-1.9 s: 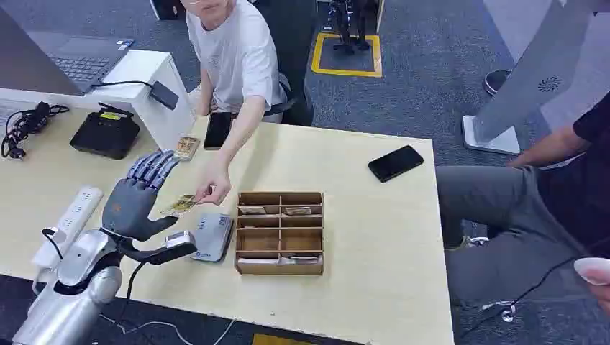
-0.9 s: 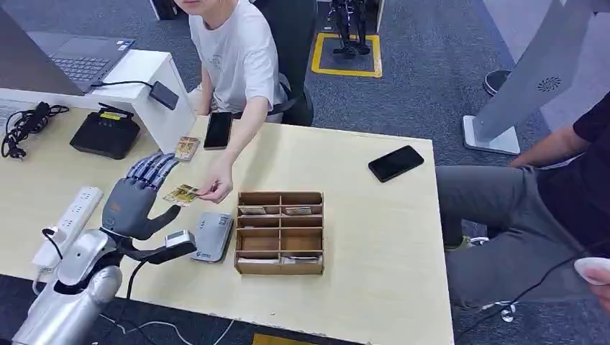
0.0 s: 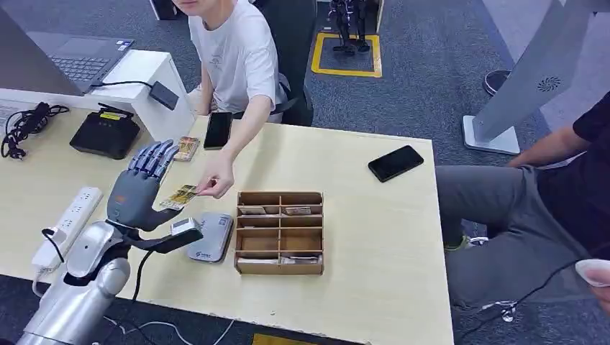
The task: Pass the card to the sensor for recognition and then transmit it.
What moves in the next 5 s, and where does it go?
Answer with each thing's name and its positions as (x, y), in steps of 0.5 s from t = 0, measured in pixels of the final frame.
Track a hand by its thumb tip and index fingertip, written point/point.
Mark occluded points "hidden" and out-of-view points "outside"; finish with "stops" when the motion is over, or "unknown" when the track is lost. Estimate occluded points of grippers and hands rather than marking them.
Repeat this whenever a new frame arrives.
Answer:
gold and black card: (178, 198) (174, 187) (169, 177) (174, 179) (187, 188) (193, 195) (190, 207) (193, 222) (191, 228) (186, 233) (182, 237)
tan patterned card: (187, 147) (187, 147) (186, 148) (205, 168) (239, 197) (258, 245) (258, 260) (258, 260) (261, 263) (264, 267) (267, 271)
wooden compartment organizer: (279, 233) (279, 233) (279, 233) (279, 233) (279, 233) (279, 233) (279, 233) (279, 233) (283, 237) (288, 241) (294, 246)
round white device: (597, 272) (597, 272) (602, 270) (598, 284) (583, 308) (575, 325) (563, 322) (546, 323) hidden hidden hidden
robot hand: (180, 210)/(178, 148) (177, 195)/(180, 170) (176, 187)/(179, 180) (181, 189)/(181, 183) (191, 193)/(185, 188) (195, 199)/(186, 193) (193, 211)/(184, 204) (196, 224)/(185, 217) (194, 230)/(183, 223) (190, 234)/(179, 227) (187, 238)/(175, 232)
human hand on the left: (196, 190)/(198, 193) (191, 182)/(191, 187) (182, 160)/(180, 167) (200, 164)/(200, 171) (238, 192)/(242, 196) (251, 240)/(256, 245) (247, 258)/(251, 265) (241, 195)/(259, 210) (254, 173)/(271, 189) (272, 166)/(283, 180) (290, 158)/(295, 171)
human hand on the right: (586, 274)/(591, 291) (586, 275)/(592, 291) (590, 274)/(596, 290) (587, 283)/(588, 300) (578, 301)/(568, 320) (571, 315)/(554, 334) (559, 313)/(542, 329) (540, 314)/(527, 330) (531, 321)/(523, 335) (524, 329)/(521, 339) (518, 336)/(519, 344)

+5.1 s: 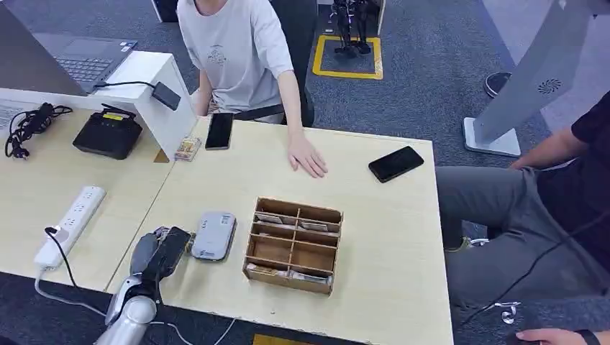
gold and black card: (177, 241) (177, 244) (187, 243) (163, 171) (152, 136) (176, 134) (197, 135) (197, 137) (191, 142) (186, 146) (186, 146)
gray card reader: (213, 235) (233, 233) (233, 233) (222, 236) stops
round white device: hidden (531, 333) (581, 302) (556, 250) (536, 223) (532, 224) (556, 232) hidden hidden hidden (602, 233)
robot hand: (182, 241)/(171, 233) (181, 244)/(170, 236) (192, 246)/(181, 237) (166, 174)/(154, 165) (156, 139)/(143, 131) (175, 138)/(169, 129) (195, 150)/(189, 121) (209, 185)/(202, 138) (223, 234)/(221, 175) (227, 281)/(229, 219) (212, 304)/(233, 260)
human hand on the left: (290, 158)/(295, 171) (291, 164)/(298, 176) (270, 178)/(274, 186) (234, 210)/(242, 220) (193, 162)/(198, 170) (187, 128)/(188, 133) (205, 130)/(205, 136) (207, 131)/(206, 137) (200, 135)/(197, 141) (206, 139)/(203, 147) (280, 171)/(294, 181)
human hand on the right: (516, 335)/(518, 344) (525, 324)/(515, 342) (584, 292)/(559, 284) (561, 240)/(534, 245) (546, 217)/(517, 221) (545, 221)/(514, 221) (568, 227)/(536, 229) outside outside outside (595, 229)/(595, 244)

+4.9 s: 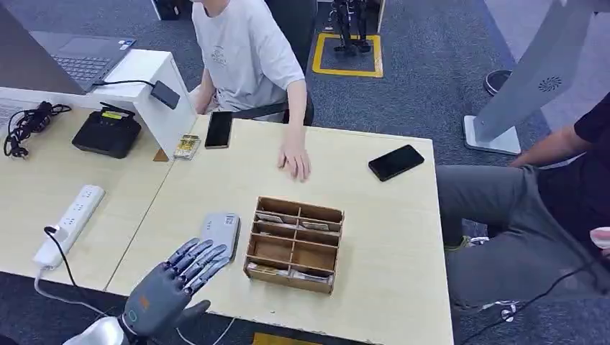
tan patterned card: (267, 271) (267, 271) (267, 271) (267, 271) (267, 271) (267, 271) (267, 271) (267, 271) (267, 271) (267, 278) (242, 224)
round white device: (606, 238) (585, 213) (564, 220) (546, 226) (547, 232) (550, 237) (559, 233) (558, 233) (556, 234) (582, 221) (580, 205)
robot hand: (209, 303)/(229, 259) (225, 307)/(249, 264) (250, 302)/(273, 256) (270, 297)/(291, 248) (268, 293)/(288, 243) (267, 289)/(284, 239) (265, 288)/(280, 236) (269, 291)/(282, 238) (270, 281)/(278, 255) (275, 278)/(277, 268) (251, 221)/(250, 212)
human hand on the left: (279, 167)/(293, 177) (285, 187)/(297, 197) (272, 195)/(283, 205) (262, 202)/(271, 212) (262, 202)/(271, 212) (262, 202)/(271, 212) (262, 202)/(271, 212) (262, 201)/(272, 209) (262, 199)/(273, 206) (262, 206)/(273, 209) (247, 183)/(254, 191)
human hand on the right: (596, 233)/(602, 253) (592, 209)/(565, 210) (572, 215)/(545, 217) (556, 221)/(528, 224) (556, 228)/(529, 230) (558, 232)/(531, 235) (567, 227)/(539, 230) (567, 227)/(539, 232) (565, 229)/(539, 234) (587, 212)/(564, 217) (579, 199)/(563, 209)

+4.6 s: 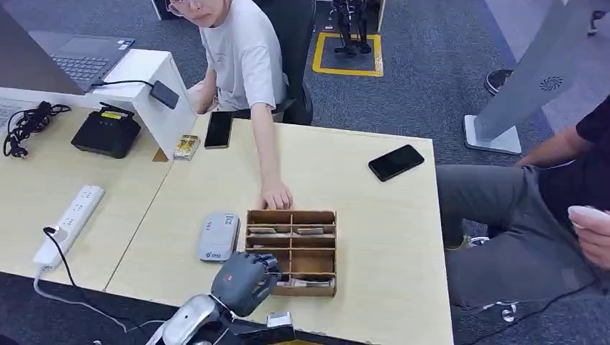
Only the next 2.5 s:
tan patterned card: (267, 280) (236, 210) (204, 139) (204, 120) (211, 114) (217, 109)
round white device: (588, 218) (578, 202) (567, 186) (557, 191) (546, 200) (535, 210)
robot hand: (276, 277)/(277, 270) (244, 207)/(244, 198) (212, 136)/(210, 126) (215, 130)/(213, 110) (227, 140)/(226, 107) (238, 151)/(239, 105)
human hand on the left: (262, 208)/(273, 210) (243, 177)/(249, 186) (224, 145)/(226, 162) (218, 129)/(218, 144) (216, 115)/(215, 127) (213, 102)/(212, 111)
human hand on the right: (592, 208)/(570, 213) (576, 197)/(561, 208) (560, 186)/(552, 204) (548, 190)/(542, 210) (537, 199)/(533, 218) (526, 207)/(523, 226)

